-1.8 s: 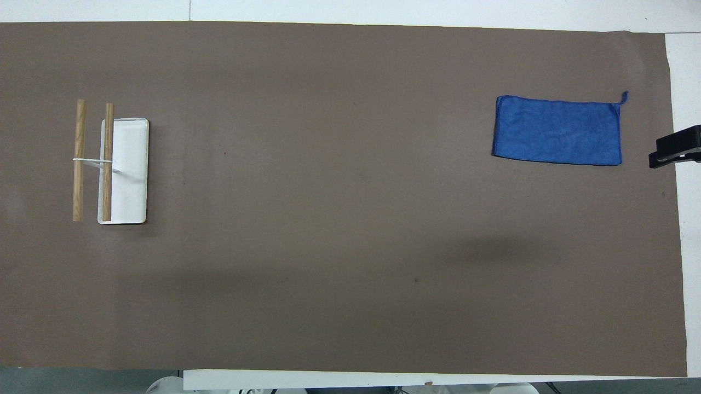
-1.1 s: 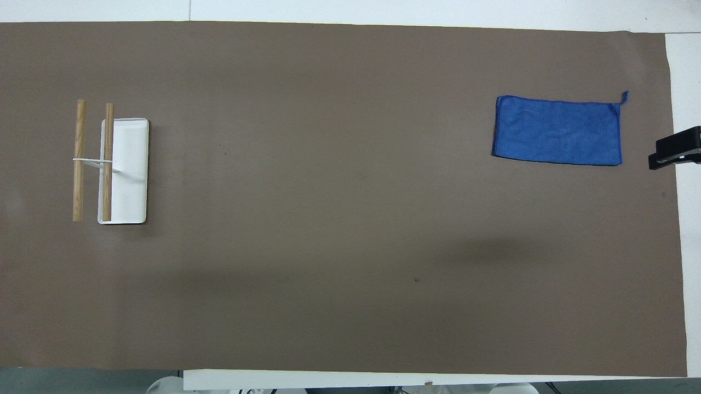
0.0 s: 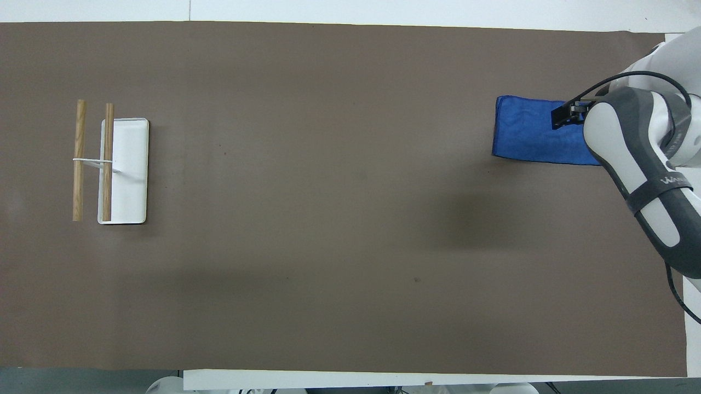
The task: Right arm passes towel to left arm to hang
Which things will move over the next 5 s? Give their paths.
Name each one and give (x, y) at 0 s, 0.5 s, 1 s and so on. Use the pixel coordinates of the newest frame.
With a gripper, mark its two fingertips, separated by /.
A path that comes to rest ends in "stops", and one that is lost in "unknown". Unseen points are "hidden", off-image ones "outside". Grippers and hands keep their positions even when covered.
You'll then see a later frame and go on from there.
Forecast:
blue towel: (558, 131) (558, 131) (558, 131) (556, 131) (544, 133) (509, 126) (395, 126) (291, 129) (255, 132) (246, 140) (227, 155)
robot's left gripper: outside outside outside outside outside outside outside (73, 156)/(7, 181) (161, 116)/(118, 159) (184, 84)/(152, 129) (219, 71)/(189, 115)
robot's right gripper: (596, 126)/(555, 126) (586, 144)/(549, 145) (581, 149)/(548, 149) (573, 150)/(552, 151) (559, 151)/(556, 151) (526, 130)/(523, 130) (405, 118)/(402, 116) (309, 112)/(307, 108) (277, 108)/(276, 104) (265, 120)/(264, 115) (232, 139)/(230, 134)

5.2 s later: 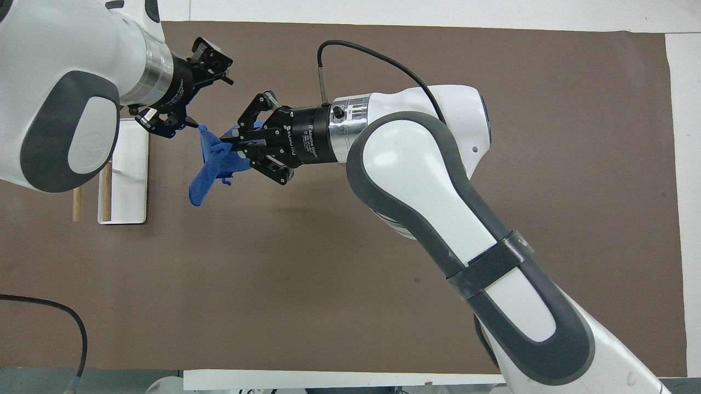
blue towel: (218, 162) (220, 160) (221, 160) (222, 160) (222, 157) (229, 155) (205, 142) (172, 96) (158, 110) (138, 117) (132, 117)
robot's left gripper: (224, 81)/(192, 121) (218, 109)/(186, 142) (225, 126)/(203, 146) (216, 138)/(211, 143) (207, 138)/(206, 139) (198, 124)/(197, 125) (169, 108)/(168, 109) (126, 61)/(125, 62) (119, 71)/(119, 72) (96, 86)/(96, 87) (92, 86)/(92, 87)
robot's right gripper: (227, 143)/(226, 139) (229, 141)/(228, 136) (230, 140)/(228, 136) (230, 140)/(229, 136) (231, 145)/(227, 132) (301, 160)/(266, 125) (457, 112)/(418, 100) (599, 96)/(553, 96) outside/(648, 116) outside/(694, 128) outside

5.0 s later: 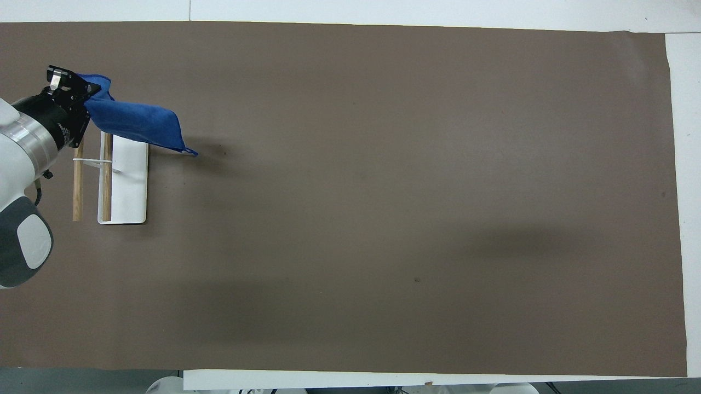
blue towel: (131, 117) (135, 120) (124, 134) (127, 136) (124, 137) (98, 141) (83, 141) (91, 139) (98, 139) (106, 139) (107, 139)
robot's left gripper: (92, 86)/(92, 87) (91, 92)/(92, 93) (73, 108)/(74, 109) (74, 114)/(75, 115) (68, 120)/(70, 121) (34, 129)/(35, 130) (1, 132)/(2, 133) (20, 137)/(23, 138) (7, 138)/(24, 147) outside/(23, 160) outside
robot's right gripper: outside outside/(680, 134) outside/(677, 134) outside/(677, 134) outside/(678, 135) outside/(676, 135) outside/(675, 135) outside/(670, 138) stops

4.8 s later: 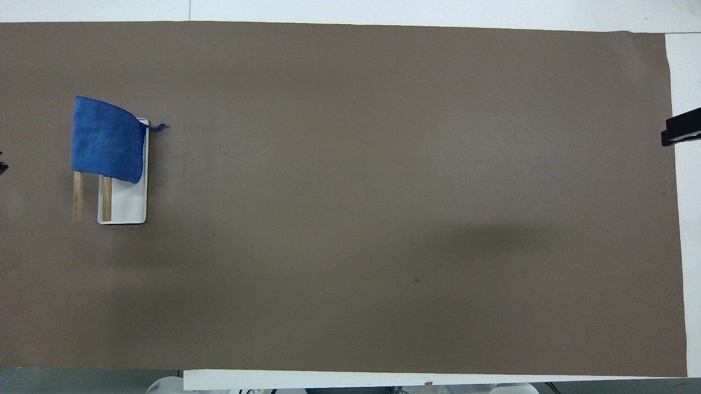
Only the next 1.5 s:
robot's left gripper: outside outside outside (6, 131)/outside

